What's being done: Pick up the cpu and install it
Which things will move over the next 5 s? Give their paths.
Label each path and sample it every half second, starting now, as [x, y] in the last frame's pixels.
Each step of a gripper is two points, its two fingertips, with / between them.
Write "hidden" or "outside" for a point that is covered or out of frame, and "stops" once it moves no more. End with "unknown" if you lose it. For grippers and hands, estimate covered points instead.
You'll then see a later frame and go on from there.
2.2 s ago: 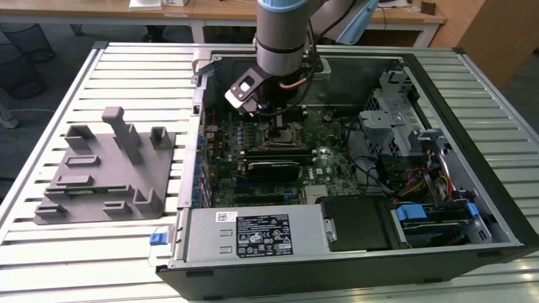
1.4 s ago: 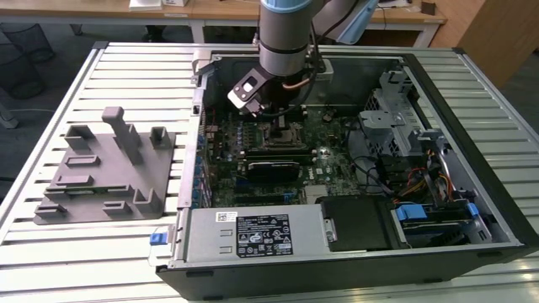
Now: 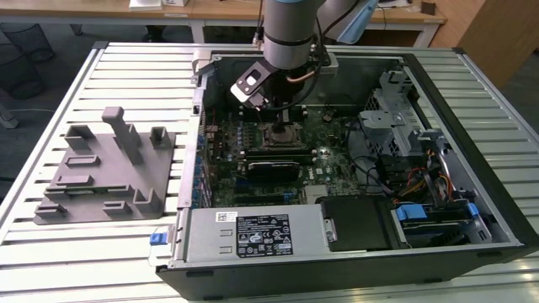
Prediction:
gripper: [278, 134]/[278, 134] [278, 133]/[278, 133] [280, 133]/[280, 133] [283, 133]/[283, 133] [284, 133]/[284, 133] [285, 133]/[285, 133] [285, 133]/[285, 133] [285, 133]/[285, 132] [286, 129]/[286, 129] [287, 123]/[287, 122] [288, 116]/[288, 116]

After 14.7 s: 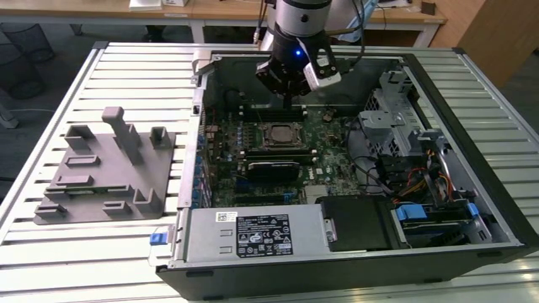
gripper: [285, 110]/[285, 110] [284, 110]/[284, 110] [283, 110]/[283, 110] [281, 110]/[281, 110] [276, 111]/[275, 111] [275, 111]/[275, 111] [274, 112]/[274, 112] [274, 113]/[273, 113] stops

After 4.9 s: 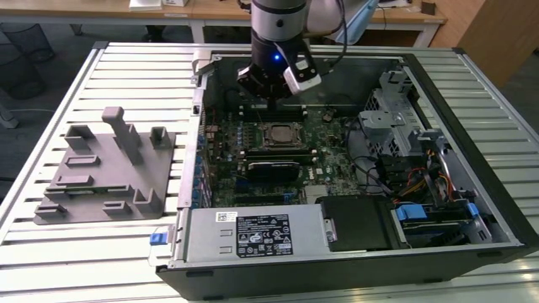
gripper: [270, 113]/[270, 113] [268, 114]/[268, 114] [267, 114]/[266, 114] [265, 114]/[265, 114] [262, 115]/[261, 115] [257, 116]/[257, 116] [253, 116]/[253, 116] [251, 115]/[251, 115] [249, 114]/[249, 114] stops

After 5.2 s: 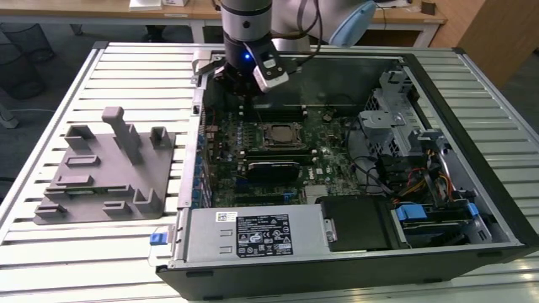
metal CPU socket lever: [259, 115] [259, 115] [262, 114] [272, 116] [278, 117] stops
gripper: [249, 110]/[248, 110] [251, 110]/[251, 110] [255, 110]/[254, 110] [260, 110]/[260, 110] [262, 110]/[262, 110] [262, 110]/[262, 110] [265, 111]/[265, 111] [269, 112]/[269, 112] [272, 113]/[272, 113] [275, 114]/[275, 114] [277, 115]/[276, 115]

